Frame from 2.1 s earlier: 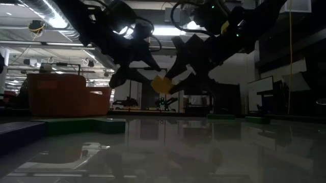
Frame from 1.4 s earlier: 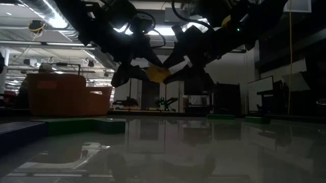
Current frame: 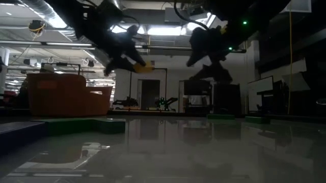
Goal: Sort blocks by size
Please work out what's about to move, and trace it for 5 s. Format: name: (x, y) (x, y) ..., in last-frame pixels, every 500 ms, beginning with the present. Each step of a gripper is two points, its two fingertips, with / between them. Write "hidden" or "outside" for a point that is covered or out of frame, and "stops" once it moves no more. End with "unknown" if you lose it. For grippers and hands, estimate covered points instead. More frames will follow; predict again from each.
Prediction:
yellow block: (144, 67) (113, 70) hidden hidden hidden hidden hidden hidden hidden hidden hidden
green block: (257, 120) (257, 120) (257, 120) (257, 120) (257, 120) (257, 120) (257, 120) (257, 120) (257, 120) (254, 120) (217, 98)
robot's left gripper: (141, 71)/(145, 66) (99, 76)/(105, 75) (97, 82)/(106, 80) (97, 81)/(106, 80) (97, 81)/(105, 81) stops
robot's right gripper: (191, 75)/(187, 62) (227, 99)/(217, 88) (260, 100)/(249, 93) (252, 99)/(253, 92) (254, 109)/(261, 103) (245, 107)/(254, 101) (246, 108)/(256, 103) (251, 111)/(260, 105) (251, 121)/(261, 115) (251, 120)/(256, 117) (209, 99)/(212, 99)

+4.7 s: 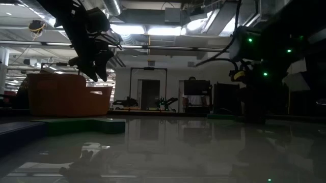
green block: (252, 120) (195, 83) (187, 72) (184, 68) (183, 68) (183, 68) (159, 65) (127, 63) hidden hidden hidden
robot's left gripper: (98, 81)/(105, 81) (109, 79)/(116, 75) (147, 53)/(152, 40) (167, 68)/(174, 53) (177, 70)/(184, 55) (180, 66)/(181, 63) (176, 64)/(178, 62) (132, 65)/(134, 64) (97, 66)/(100, 65) (89, 69)/(96, 69) (89, 69)/(96, 69)
robot's right gripper: (246, 118)/(249, 116) (192, 80)/(195, 80) (184, 64)/(185, 62) (182, 63)/(182, 60) (182, 63)/(182, 60) (182, 63)/(182, 60) (182, 63)/(184, 57) (201, 80)/(199, 72) (213, 96)/(210, 91) (219, 101)/(215, 96) (225, 115)/(221, 111)

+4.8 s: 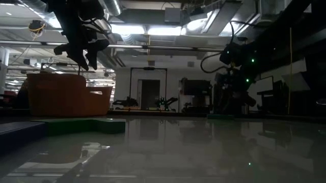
green block: (221, 117) (213, 113) (205, 108) (186, 90) (176, 74) (177, 77) (178, 82) (178, 80) (177, 79) (177, 80) (150, 72)
robot's left gripper: (89, 69)/(96, 69) (89, 69)/(96, 69) (112, 62)/(118, 58) (140, 78)/(147, 72) (159, 72)/(165, 64) (159, 71)/(165, 63) (160, 69)/(166, 61) (170, 71)/(176, 63) (168, 74)/(174, 66) (169, 77)/(174, 72) (163, 70)/(165, 69)
robot's right gripper: (222, 111)/(218, 106) (224, 116)/(222, 114) (211, 108)/(210, 107) (182, 84)/(182, 81) (179, 77)/(179, 73) (181, 80)/(181, 76) (183, 84)/(183, 80) (182, 82)/(182, 78) (181, 81)/(181, 77) (180, 80)/(180, 76) (178, 78)/(179, 73)

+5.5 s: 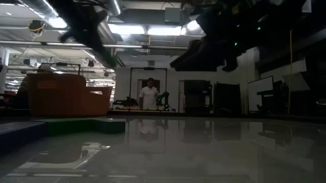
green block: (64, 127) (64, 127) (64, 127) (64, 127) (64, 127) (64, 127) (64, 127) (64, 126) (70, 102) (114, 51) (109, 43)
robot's left gripper: (103, 51)/(105, 50) (79, 54)/(85, 52) (101, 32)/(104, 24) (76, 57)/(82, 46) (67, 95)/(76, 88) (55, 111)/(67, 107) (59, 115)/(75, 109) (54, 134)/(65, 133) (65, 111)/(74, 108) (119, 54)/(127, 47) (113, 44)/(118, 41)
robot's right gripper: (174, 63)/(170, 60) (167, 40)/(164, 41) (155, 53)/(152, 50) (175, 72)/(168, 59) (175, 79)/(170, 68) (178, 83)/(171, 72) (178, 83)/(171, 73) (198, 67)/(189, 58) (234, 64)/(225, 57) (246, 79)/(236, 71) (254, 76)/(243, 69)

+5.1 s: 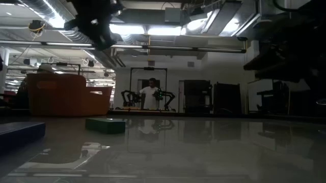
green block: (105, 44) (88, 61) hidden hidden hidden hidden hidden hidden hidden hidden hidden
robot's left gripper: (105, 47)/(111, 45) (87, 61)/(94, 62) (93, 63)/(102, 64) (146, 45)/(153, 37) (167, 68)/(174, 61) (167, 78)/(170, 73) (154, 78)/(150, 72) (152, 80)/(146, 75) (124, 96)/(110, 93) (118, 115)/(97, 117) (110, 129)/(101, 130)
robot's right gripper: (255, 70)/(245, 63) (263, 62)/(253, 55) (267, 53)/(257, 47) (269, 53)/(259, 47) (270, 48)/(259, 47) (263, 32)/(256, 32) (270, 18)/(261, 18) (269, 28)/(259, 28) (270, 44)/(259, 41) stops

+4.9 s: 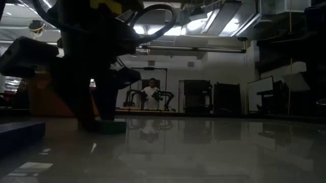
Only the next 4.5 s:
green block: (103, 126) (113, 99) (91, 74) (90, 78) hidden hidden hidden hidden hidden hidden
long blue block: (16, 136) (16, 136) (16, 136) (16, 136) (16, 136) (16, 136) (16, 136) (16, 136) (22, 135) (98, 89)
robot's left gripper: (111, 130)/(96, 133) (116, 100)/(111, 101) (97, 73)/(95, 75) (89, 77)/(90, 80) (90, 78)/(93, 83) (94, 83)/(100, 84) (56, 68)/(81, 62) outside/(43, 104) outside/(28, 146) (121, 88)/(131, 84)

